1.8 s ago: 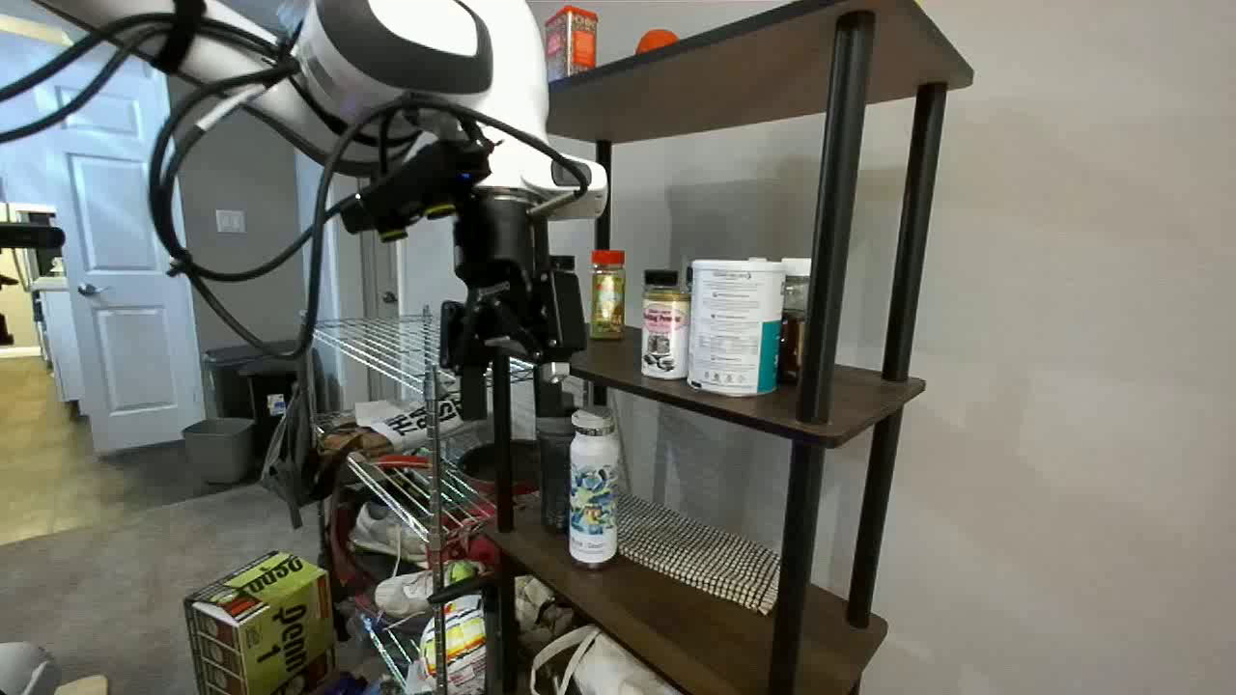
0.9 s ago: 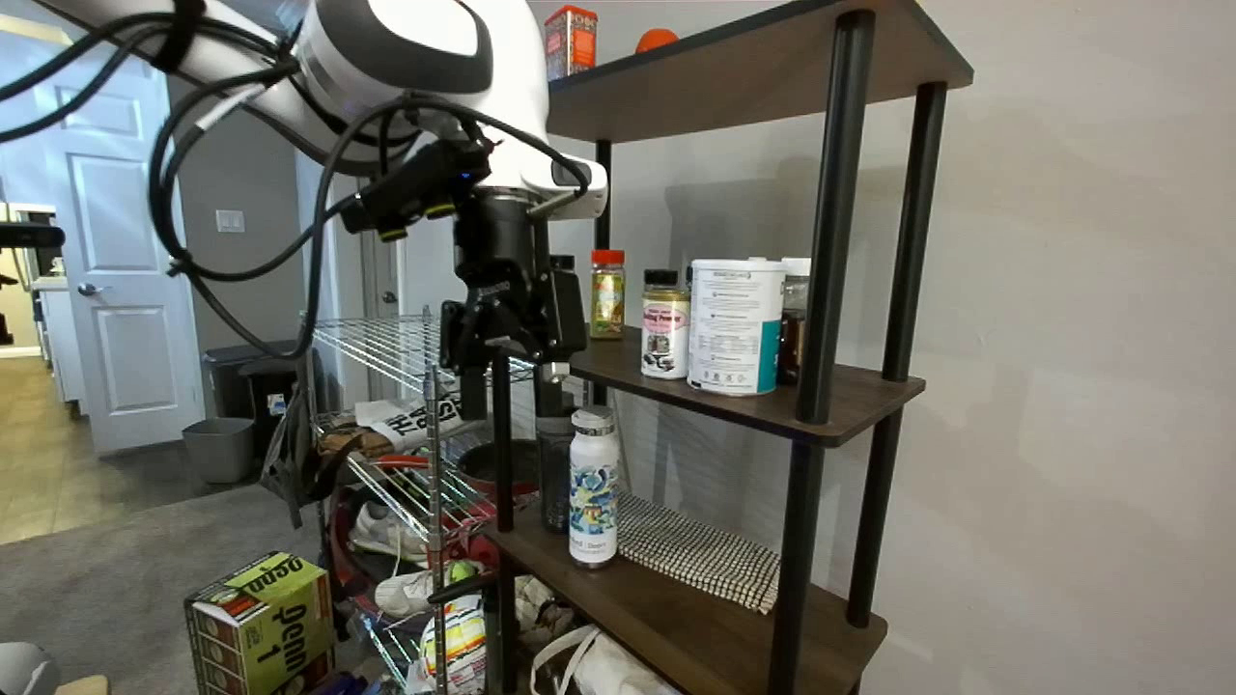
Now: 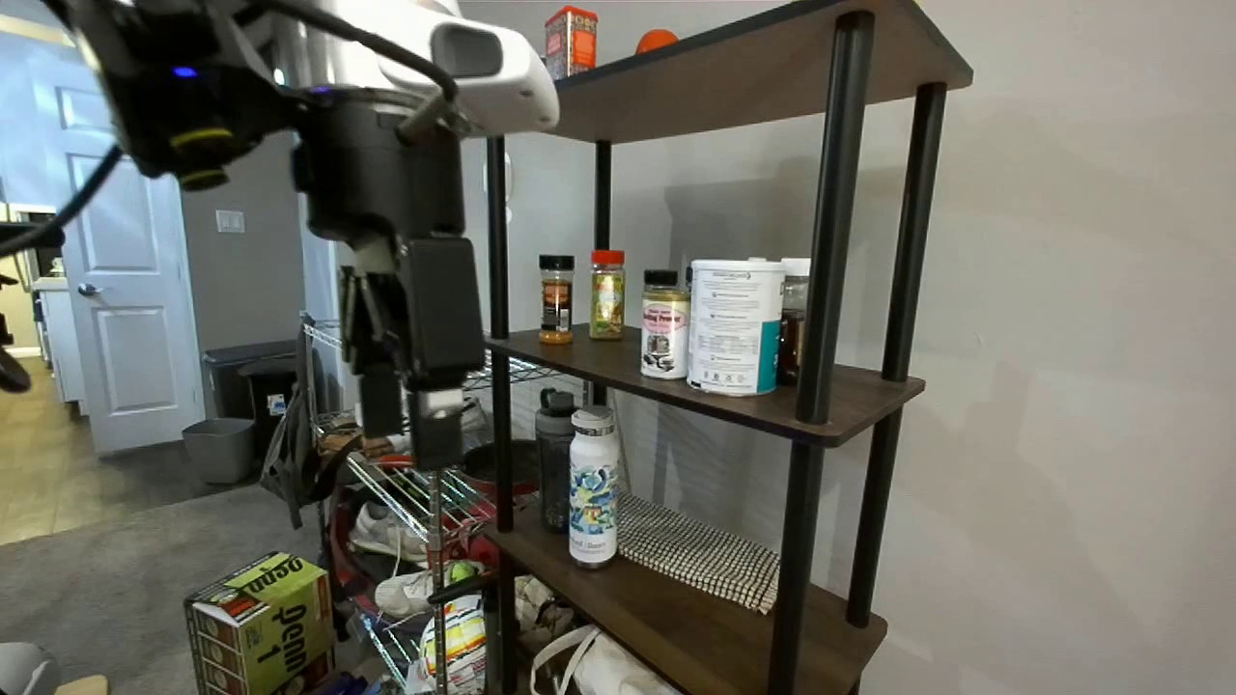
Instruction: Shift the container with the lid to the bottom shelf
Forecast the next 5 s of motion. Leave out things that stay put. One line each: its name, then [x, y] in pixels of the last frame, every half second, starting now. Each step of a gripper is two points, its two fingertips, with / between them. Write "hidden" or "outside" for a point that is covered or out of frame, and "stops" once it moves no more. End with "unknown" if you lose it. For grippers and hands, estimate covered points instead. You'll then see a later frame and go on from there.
gripper: [437, 465]/[388, 438] [339, 244]/[304, 267] [305, 89]/[271, 150] outside/[248, 17] outside outside outside outside outside outside outside

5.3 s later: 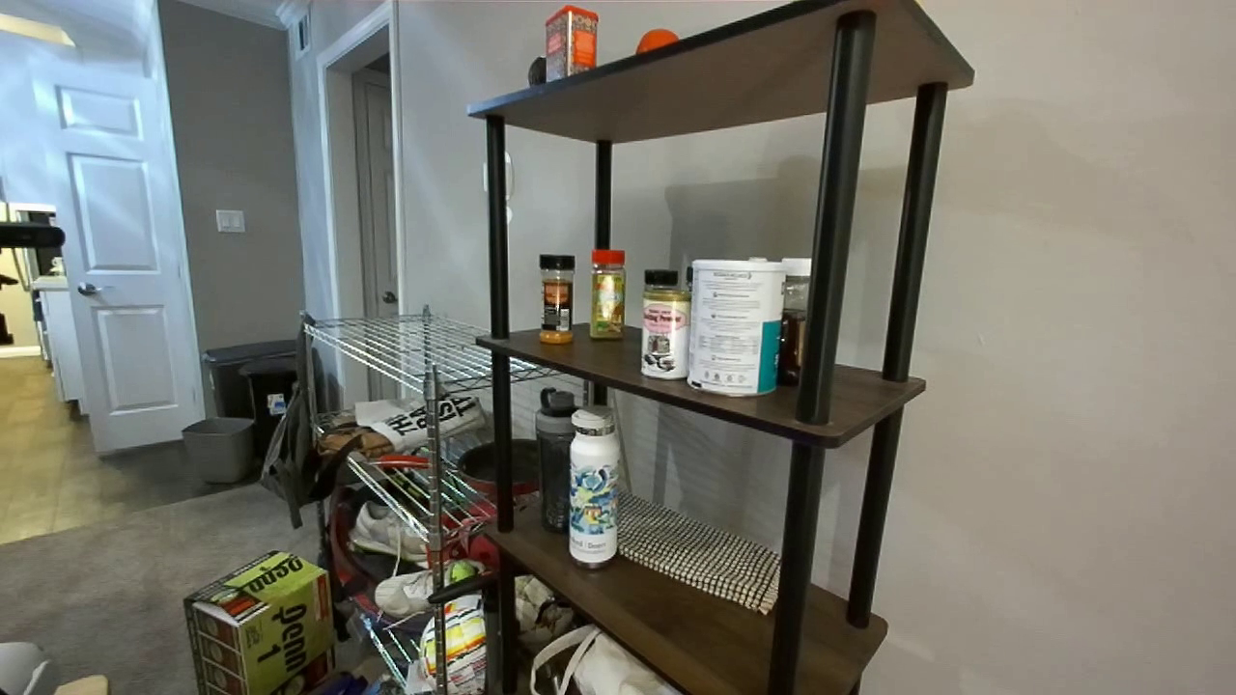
gripper: outside outside outside outside/[471, 6] outside/[493, 21] [544, 24]/[515, 46] outside/[538, 13] outside/[527, 17] [549, 24]/[528, 42] [560, 33]/[540, 49] [574, 22]/[555, 38]

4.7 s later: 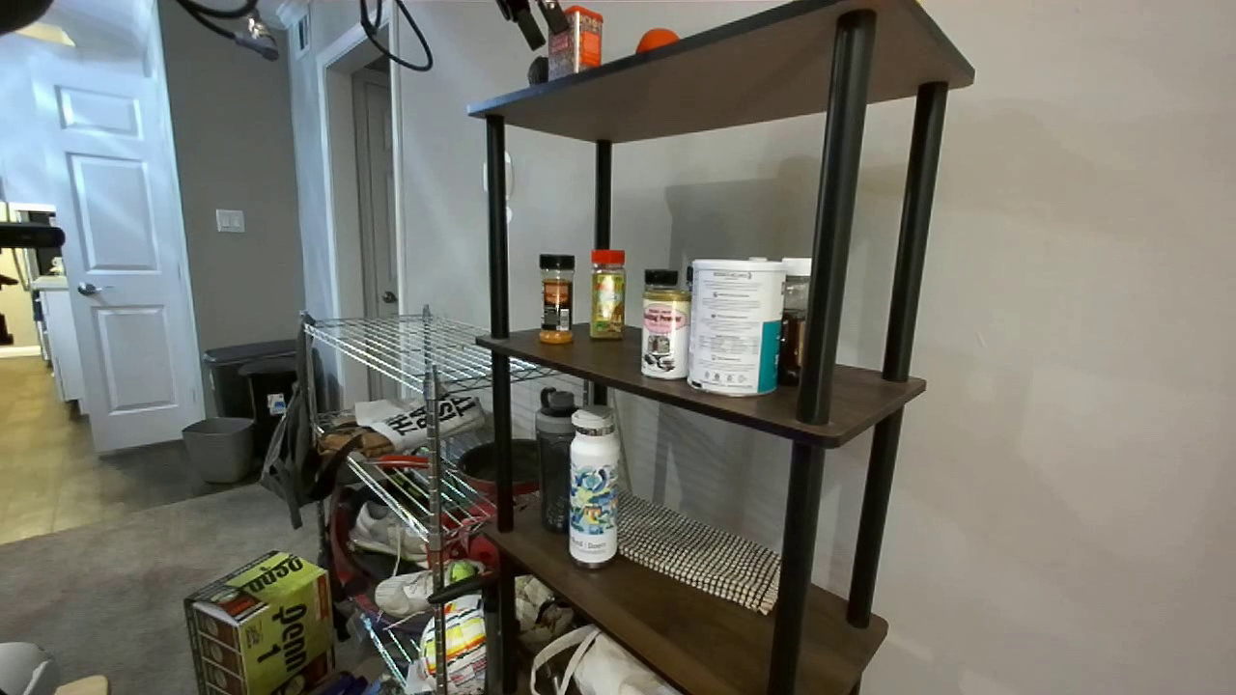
orange spice tin: [575, 44] [575, 44] [575, 44] [575, 44] [575, 44] [572, 37] [554, 15] [539, 7] [529, 34] [522, 87] [531, 138]
gripper: [563, 31]/[544, 46] [578, 22]/[559, 39] [578, 35]/[560, 51] [584, 42]/[565, 57] [585, 47]/[570, 58] [583, 36]/[567, 47] outside/[549, 9] outside/[534, 5] [539, 19]/[524, 41] [528, 87]/[510, 103] [539, 148]/[521, 152]

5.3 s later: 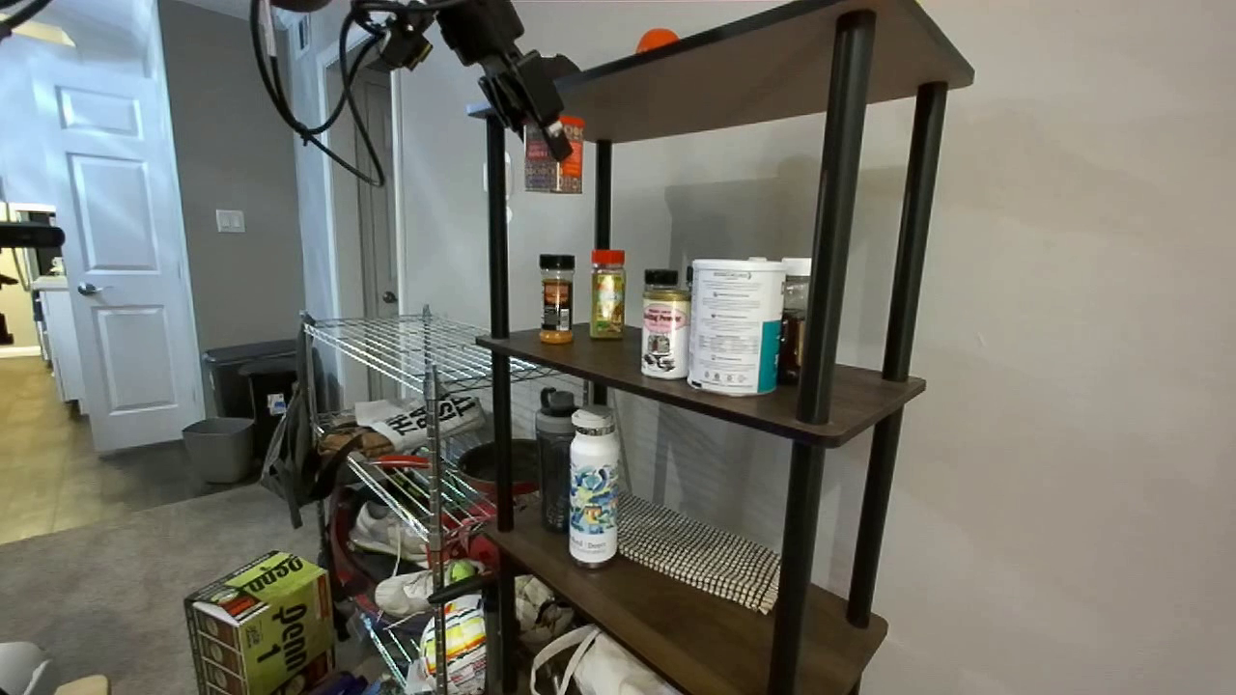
orange spice tin: [554, 154] [582, 150] [613, 175] [628, 208] [613, 231] [598, 253] [589, 274] [590, 294] [591, 314] [585, 326] [580, 328]
gripper: [565, 158]/[544, 158] [595, 148]/[568, 150] [634, 181]/[602, 182] [654, 216]/[619, 214] [643, 241]/[607, 237] [616, 259]/[580, 257] [612, 275]/[575, 273] [615, 292]/[577, 290] [616, 323]/[579, 320] [605, 325]/[568, 322] [609, 319]/[562, 315]

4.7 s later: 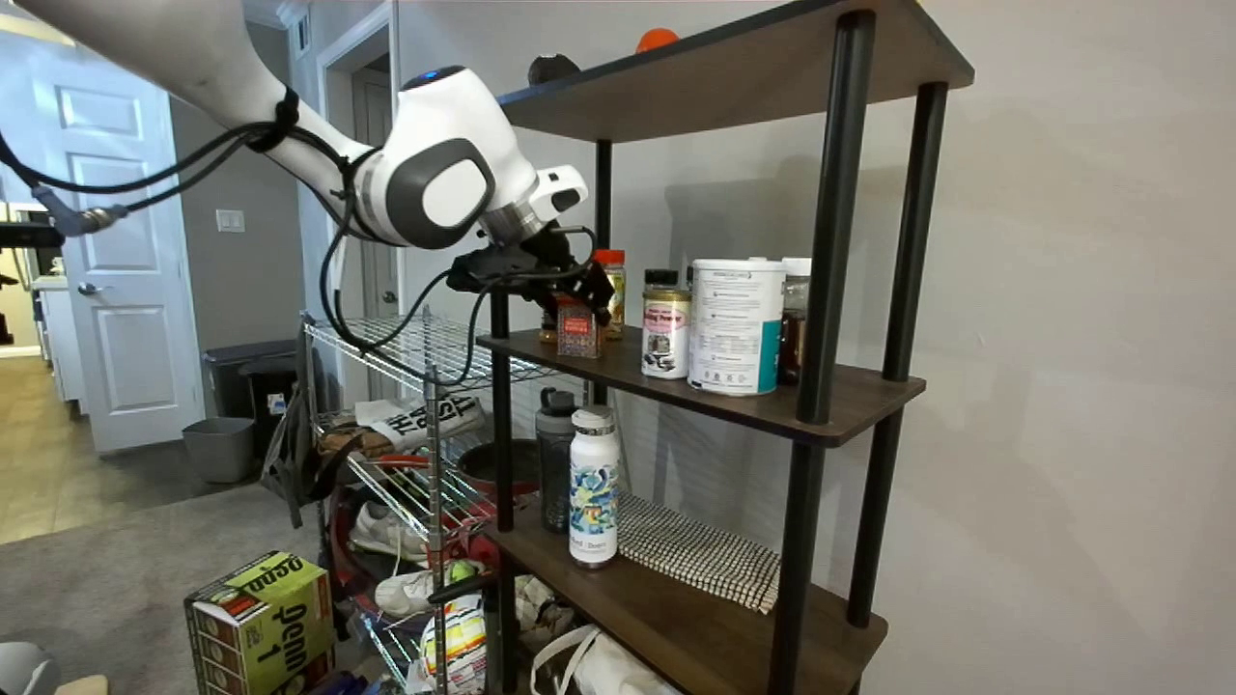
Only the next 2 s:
gripper: [604, 323]/[562, 319] [607, 315]/[561, 310] [578, 283]/[531, 274] [556, 251]/[506, 241] [509, 235]/[456, 226]

